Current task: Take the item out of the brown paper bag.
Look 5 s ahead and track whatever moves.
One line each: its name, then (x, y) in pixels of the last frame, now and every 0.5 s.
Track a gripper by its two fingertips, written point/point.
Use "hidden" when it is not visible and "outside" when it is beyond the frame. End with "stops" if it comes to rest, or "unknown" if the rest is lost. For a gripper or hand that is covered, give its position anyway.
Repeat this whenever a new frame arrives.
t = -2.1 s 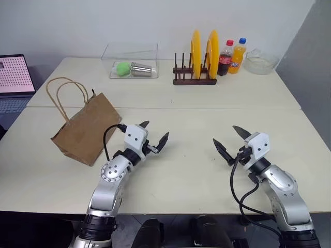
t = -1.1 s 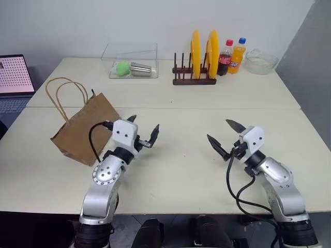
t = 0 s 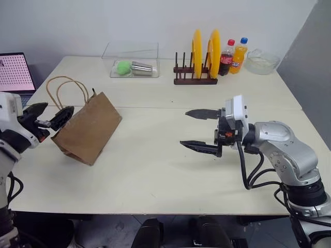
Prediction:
brown paper bag: (86, 127) (86, 127) (86, 127) (102, 127) (161, 109) (177, 110) (178, 112) (176, 110) (176, 108) stops
left gripper: (48, 103)/(74, 107) (62, 91)/(81, 95) (73, 85)/(75, 86) (102, 79)/(103, 81) (158, 63)/(159, 65) (191, 68)/(191, 70) (192, 67)/(193, 69) (191, 66)/(192, 68) (190, 64)/(190, 66) stops
right gripper: (185, 114)/(180, 142) (181, 109)/(176, 139) (181, 109)/(176, 139) (190, 113)/(183, 143) (202, 122)/(194, 150) (216, 126)/(203, 149) (219, 128)/(204, 149) (219, 127)/(203, 148) stops

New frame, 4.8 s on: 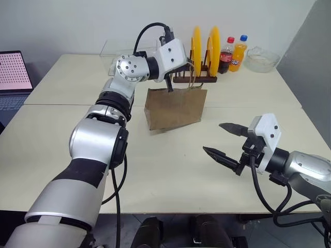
brown paper bag: (175, 106) (174, 108) (171, 110) (170, 109) (168, 109) (168, 109) (169, 112) (171, 116) (179, 133) (185, 142) (186, 141)
left gripper: (189, 63)/(190, 65) (187, 65)/(187, 68) (174, 69)/(177, 75) (162, 81)/(170, 91) (150, 93)/(163, 107) (139, 109)/(157, 125) (137, 118)/(155, 135) (134, 127)/(152, 146) (144, 129)/(158, 150) (164, 137)/(171, 164) (190, 149)/(188, 176)
right gripper: (218, 125)/(202, 147) (217, 126)/(202, 148) (215, 125)/(199, 147) (210, 107)/(199, 122) (205, 88)/(200, 97) (198, 70)/(198, 73) (195, 85)/(195, 88) (192, 100)/(193, 103) (194, 115)/(194, 117) (204, 132)/(202, 139) (225, 157)/(219, 177)

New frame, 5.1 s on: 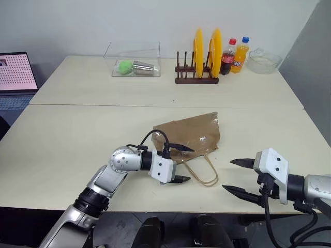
brown paper bag: (187, 141) (187, 141) (187, 141) (186, 131) (186, 128) (186, 125) stops
left gripper: (195, 151)/(191, 178) (201, 152)/(196, 177) (205, 158)/(203, 169) (205, 143)/(206, 147) (202, 135)/(203, 138) (195, 117)/(196, 119) (190, 96)/(191, 98) (188, 78)/(189, 80) (194, 85)/(195, 87) (195, 87)/(195, 88) (190, 81)/(191, 82)
right gripper: (230, 162)/(222, 185) (235, 165)/(225, 187) (234, 166)/(225, 188) (219, 164)/(212, 190) (205, 163)/(203, 175) (198, 168)/(198, 170) (196, 172)/(196, 174) (197, 174)/(197, 178) (203, 157)/(201, 173) (189, 122)/(187, 140) (186, 119)/(186, 139)

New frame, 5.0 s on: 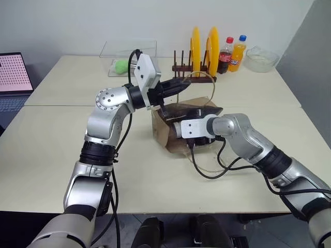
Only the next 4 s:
brown paper bag: (187, 126) (187, 126) (185, 119) (185, 117) (181, 117) (182, 117) (184, 116) (181, 111) (181, 111)
white jar with blue label: (188, 129) (187, 131) (203, 112) (252, 79) (240, 128) stops
left gripper: (190, 81)/(191, 82) (185, 82)/(186, 84) (181, 80)/(182, 82) (180, 82)/(180, 83) (182, 83)/(183, 84) (182, 84)/(182, 86) (180, 81)/(181, 83) (149, 74)/(164, 94) (116, 106)/(140, 114)
right gripper: (186, 119)/(186, 139) (187, 122)/(188, 139) (207, 103)/(205, 123) (257, 68)/(247, 91) (243, 120)/(242, 136) (238, 114)/(237, 136) (231, 113)/(217, 137) (227, 102)/(207, 122) (236, 107)/(212, 122)

